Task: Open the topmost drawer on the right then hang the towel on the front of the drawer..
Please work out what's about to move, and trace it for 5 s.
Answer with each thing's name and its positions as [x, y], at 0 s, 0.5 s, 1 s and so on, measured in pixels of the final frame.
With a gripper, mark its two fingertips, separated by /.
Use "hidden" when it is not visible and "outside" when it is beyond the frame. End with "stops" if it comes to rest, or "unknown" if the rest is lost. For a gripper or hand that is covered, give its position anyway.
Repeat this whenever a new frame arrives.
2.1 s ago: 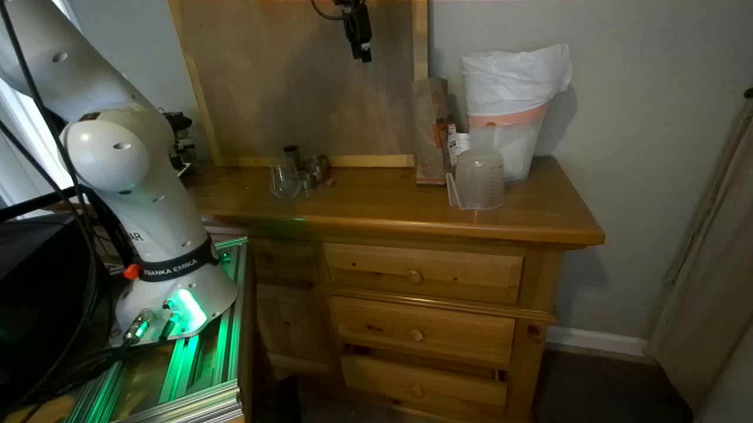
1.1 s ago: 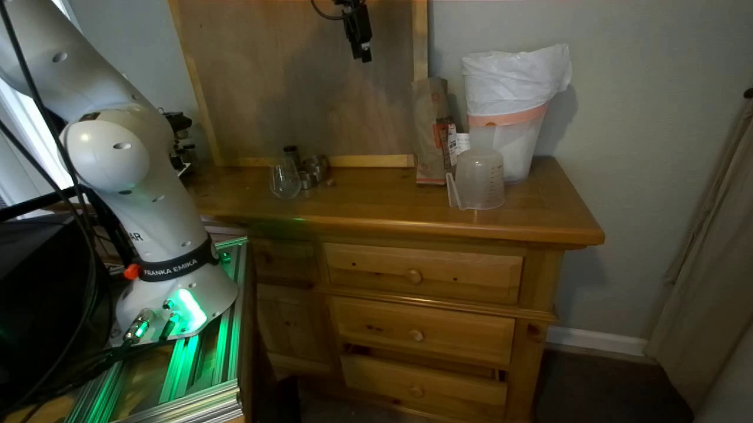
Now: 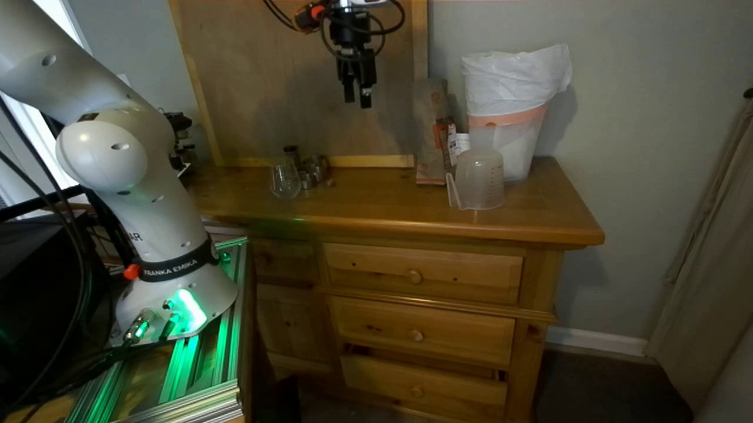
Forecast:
gripper: [367, 108]/[352, 103] [359, 161]/[339, 152] [358, 169]/[338, 159] [384, 199]/[356, 186] [391, 233]/[359, 215] [386, 240]/[356, 220] [380, 268]/[352, 246] [388, 271]/[356, 256] [399, 264]/[365, 254] [396, 296]/[363, 284] [399, 292]/[366, 282]

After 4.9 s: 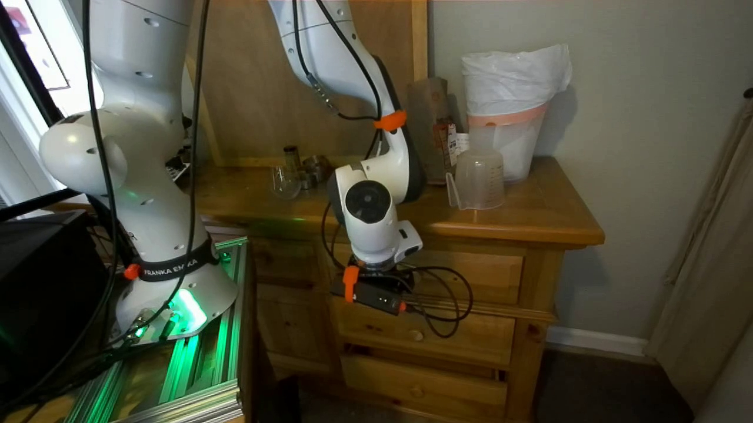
wooden drawer with round knob: [421, 273] [421, 273] [421, 273] [421, 273] [421, 273] [421, 273] [421, 273] [421, 273] [421, 276] [419, 283] [417, 290]
gripper: [398, 293]/[365, 282] [405, 292]/[371, 284] [410, 284]/[378, 275] [421, 283]/[390, 274] [425, 285]/[395, 275] [426, 284]/[395, 275] [422, 280]/[399, 274] [419, 280]/[403, 275] [418, 285]/[402, 280] [414, 300]/[397, 294] [411, 312]/[394, 305]

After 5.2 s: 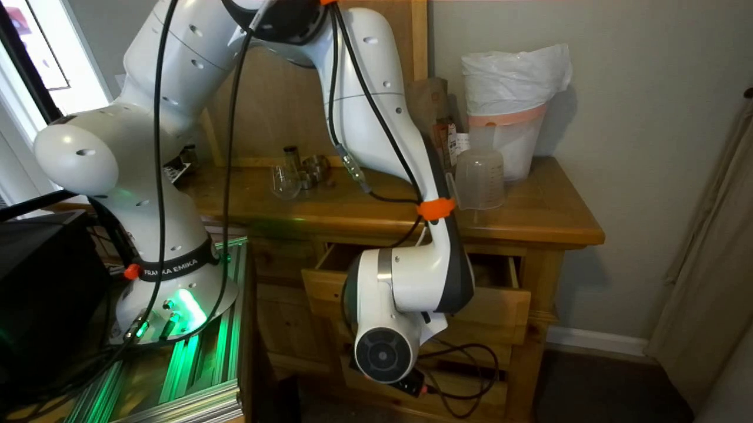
gripper: [410, 316]/[392, 309] [409, 328]/[390, 320] [422, 341]/[392, 327] [442, 327]/[400, 313] [425, 283]/[386, 278] [414, 258]/[377, 259] [409, 266]/[373, 266] [415, 276]/[381, 275] [423, 291]/[389, 287] [426, 301]/[393, 296] [421, 307]/[402, 303]

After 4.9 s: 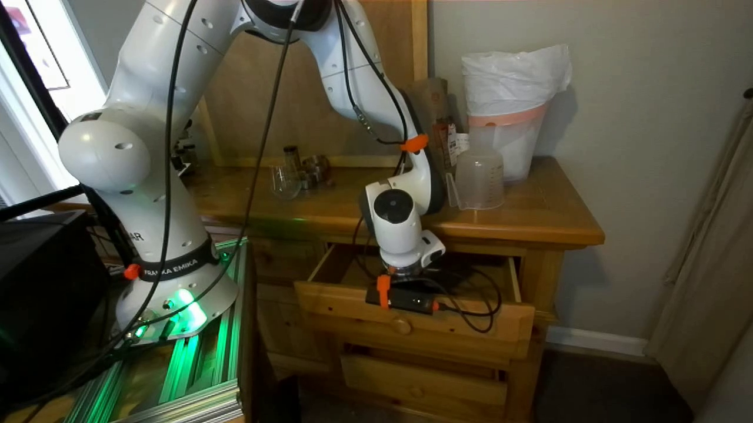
small white towel: hidden hidden hidden hidden [405, 296] [404, 289] [411, 277] [419, 268] [425, 267] [430, 273] [431, 294]
gripper: [423, 306]/[400, 302] [415, 307]/[409, 306] [413, 307]/[412, 307] [417, 296]/[415, 296] [411, 284]/[410, 284] [399, 273]/[398, 273] [403, 248]/[402, 247] [415, 227]/[414, 227] [423, 222]/[423, 222] [428, 236]/[427, 236] [414, 278]/[413, 277]

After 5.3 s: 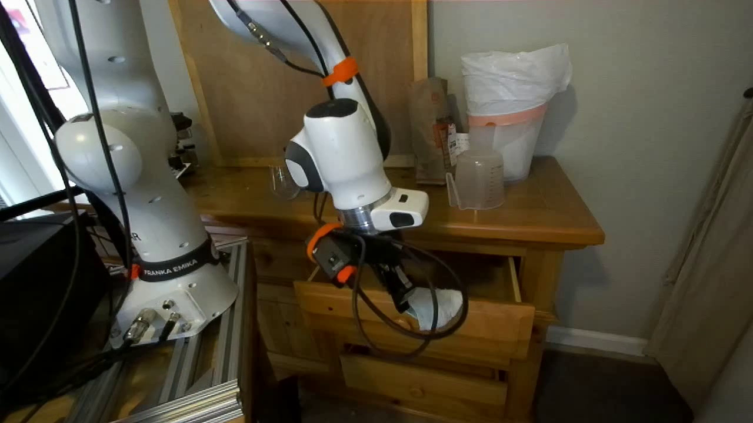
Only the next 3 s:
gripper: [405, 307]/[404, 307] [400, 324]/[399, 323] [404, 324]/[392, 312] [425, 309]/[392, 289] [430, 278]/[391, 263] [422, 248]/[382, 236] [422, 248]/[382, 236]

